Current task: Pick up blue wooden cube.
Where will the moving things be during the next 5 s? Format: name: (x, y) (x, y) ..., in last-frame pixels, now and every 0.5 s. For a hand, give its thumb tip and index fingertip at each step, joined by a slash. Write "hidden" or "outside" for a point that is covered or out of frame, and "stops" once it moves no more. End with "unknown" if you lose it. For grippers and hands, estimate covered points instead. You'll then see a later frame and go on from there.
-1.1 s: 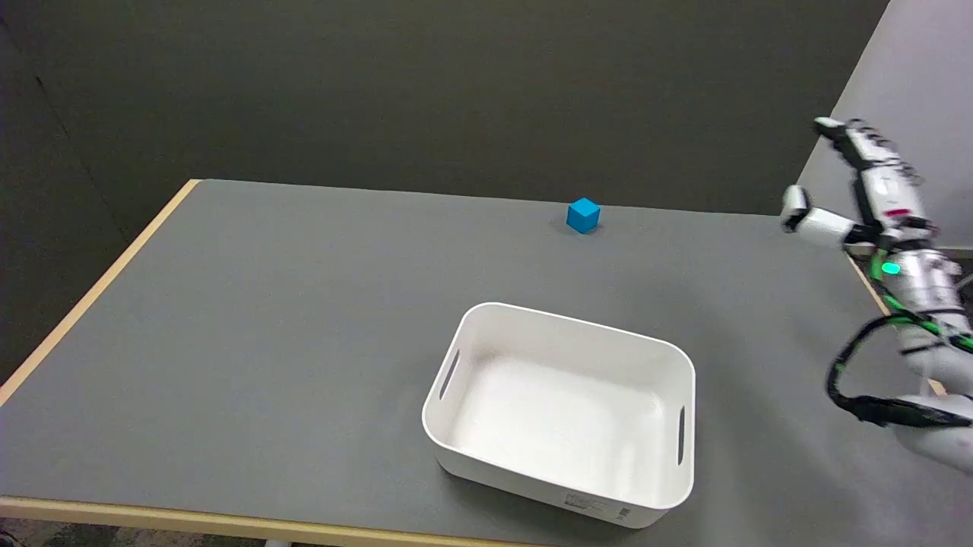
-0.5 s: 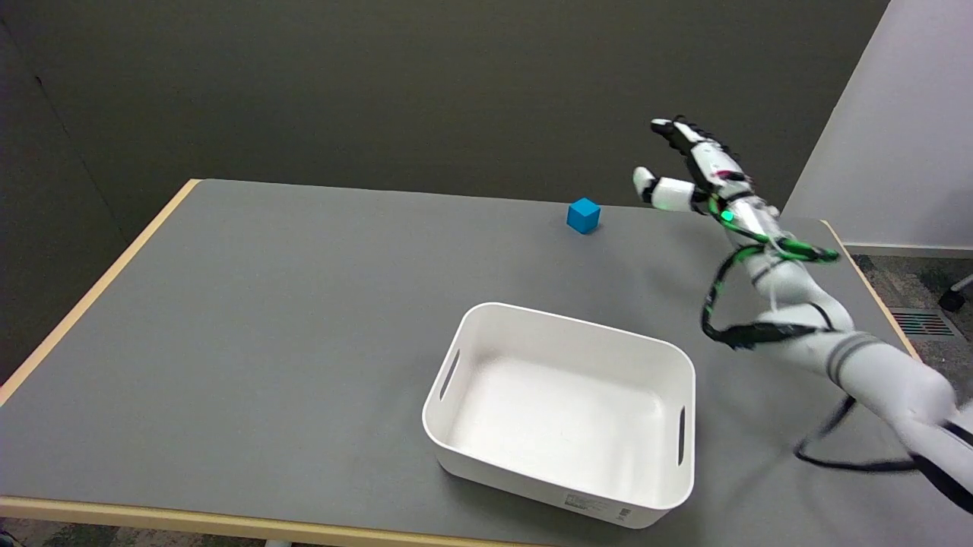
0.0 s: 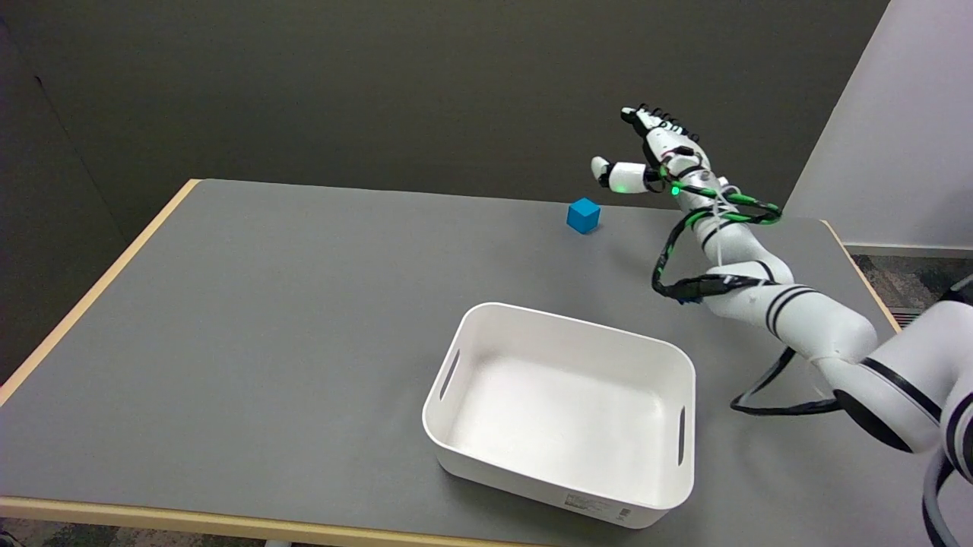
white robot hand: (598, 160)/(622, 112) (572, 177)/(596, 134) (547, 195)/(570, 155) (555, 219)/(575, 173) (556, 234)/(576, 190) (557, 231)/(574, 191) (558, 228)/(572, 193) (559, 225)/(570, 195) (559, 229)/(569, 200) (561, 236)/(569, 207) (552, 237)/(576, 214)

